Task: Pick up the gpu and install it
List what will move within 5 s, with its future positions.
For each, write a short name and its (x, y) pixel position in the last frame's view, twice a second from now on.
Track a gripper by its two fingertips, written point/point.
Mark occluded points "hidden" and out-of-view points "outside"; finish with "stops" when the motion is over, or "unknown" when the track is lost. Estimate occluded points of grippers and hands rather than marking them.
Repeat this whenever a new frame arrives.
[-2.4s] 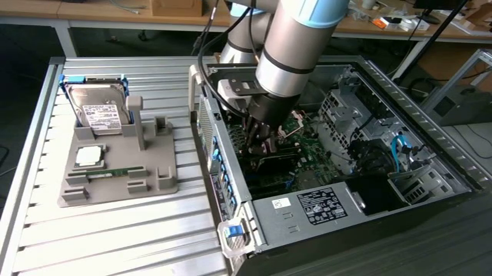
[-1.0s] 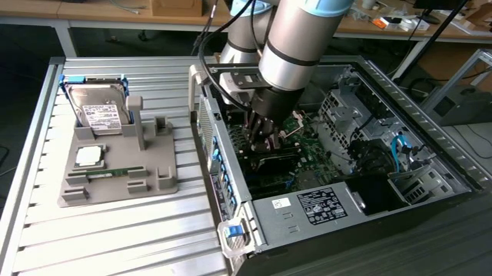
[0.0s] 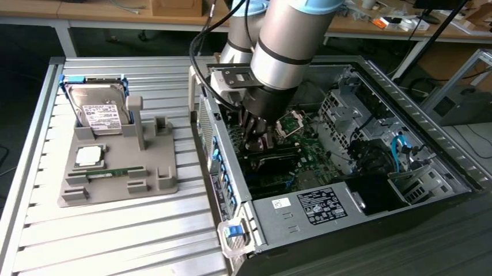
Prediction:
gripper: (244, 150)/(244, 150) (240, 150)/(240, 151) (237, 151)/(237, 152) (235, 152)/(235, 152) stops

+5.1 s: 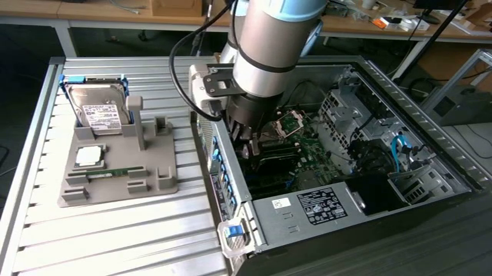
gripper: (233, 154)/(234, 155) (237, 154)/(237, 154) (243, 153)/(243, 154) (247, 154)/(247, 154) (251, 154)/(251, 154) (253, 154)/(253, 154) stops

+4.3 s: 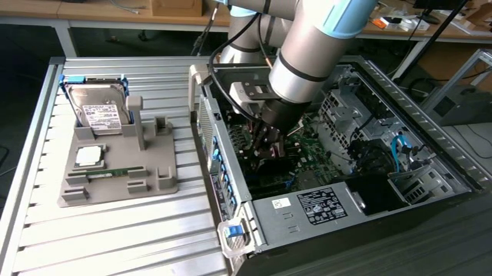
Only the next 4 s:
gripper: (251, 158)/(251, 158) (251, 158)/(251, 158) (252, 156)/(252, 156) (257, 153)/(258, 154) (269, 151)/(269, 151) (280, 149)/(280, 150) (290, 148)/(290, 148) (299, 147)/(300, 147) (308, 145)/(308, 146)

